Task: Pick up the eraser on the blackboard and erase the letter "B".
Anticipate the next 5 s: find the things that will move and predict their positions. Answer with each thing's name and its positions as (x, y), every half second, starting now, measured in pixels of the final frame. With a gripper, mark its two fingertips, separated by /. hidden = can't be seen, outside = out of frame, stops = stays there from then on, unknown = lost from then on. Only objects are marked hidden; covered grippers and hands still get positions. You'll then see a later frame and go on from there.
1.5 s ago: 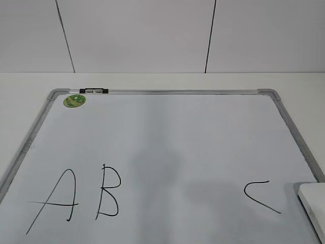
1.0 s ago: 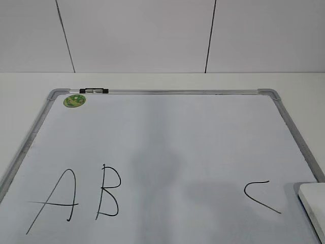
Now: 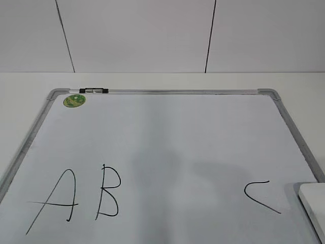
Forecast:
robot's left gripper: outside outside outside (18, 121)/(30, 123) (30, 122)/(42, 123) (32, 131)/(43, 132) (34, 136)/(45, 137) (39, 138)/(42, 138) stops
robot's right gripper: outside (239, 128)/outside outside outside outside outside outside outside outside outside outside

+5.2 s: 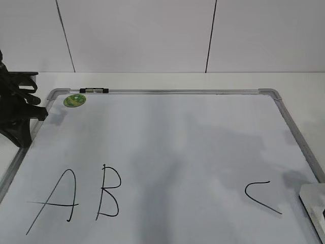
white eraser: (323, 215) (323, 215) (324, 215) (324, 215) (324, 216) (324, 216) (324, 216) (324, 205) (315, 167) (246, 168) (198, 185)
robot's right gripper: outside (320, 215)/outside (317, 222)/outside (320, 230)/outside (324, 231)/outside (324, 231)/outside (324, 232)/outside outside (313, 161)/outside (228, 163)/(259, 156) (169, 194)/(196, 178)

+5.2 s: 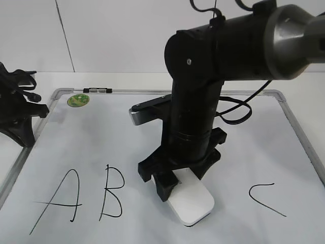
white eraser: (183, 192) (160, 199) (136, 206) (134, 209) (133, 209) (132, 196) (142, 168) (139, 167) (131, 169) (152, 150) (138, 152)
robot's right gripper: (164, 199)/(190, 182) (146, 197)/(170, 179) (113, 220)/(138, 195) (112, 224)/(137, 198) (109, 227)/(134, 201) (116, 205)/(141, 186) (130, 167)/(154, 156) (108, 182)/(134, 166) (97, 192)/(123, 174) (141, 151)/(164, 143) (121, 132)/(147, 119)

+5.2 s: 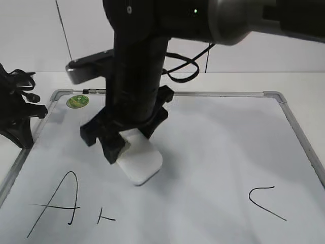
white eraser: (133, 152) (139, 198) (137, 208) (122, 223) (125, 225) (148, 202) (148, 197) (142, 187) (152, 159) (191, 139) (254, 119)
robot's right gripper: (112, 151)/(139, 135) (126, 225)/(151, 200) (123, 225)/(145, 200) outside/(126, 217) outside/(125, 230) (148, 195)/(172, 177) (124, 211)/(147, 186) (115, 200)/(139, 178) (135, 157)/(159, 147) (167, 129)/(190, 122) (232, 110)/(258, 109)

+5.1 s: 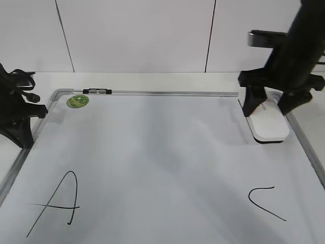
white eraser: (264, 116) (276, 126) (289, 136) (300, 144) (299, 145) (297, 148) stops
robot's left gripper: (43, 139)/(44, 139) (44, 139)/(44, 139) (44, 139)/(45, 139) (44, 139)/(45, 139) (44, 139)/(45, 139) (44, 139)/(45, 139) (44, 139)/(45, 139) (37, 135)/(51, 134) (4, 106)/(19, 107) outside outside
robot's right gripper: (243, 113)/(269, 113) (278, 137)/(304, 139) (284, 140)/(310, 140) (283, 143)/(309, 143) (281, 143)/(310, 143) (281, 133)/(315, 134) (273, 99)/(303, 103) (278, 87)/(308, 91) (305, 67)/outside outside outside

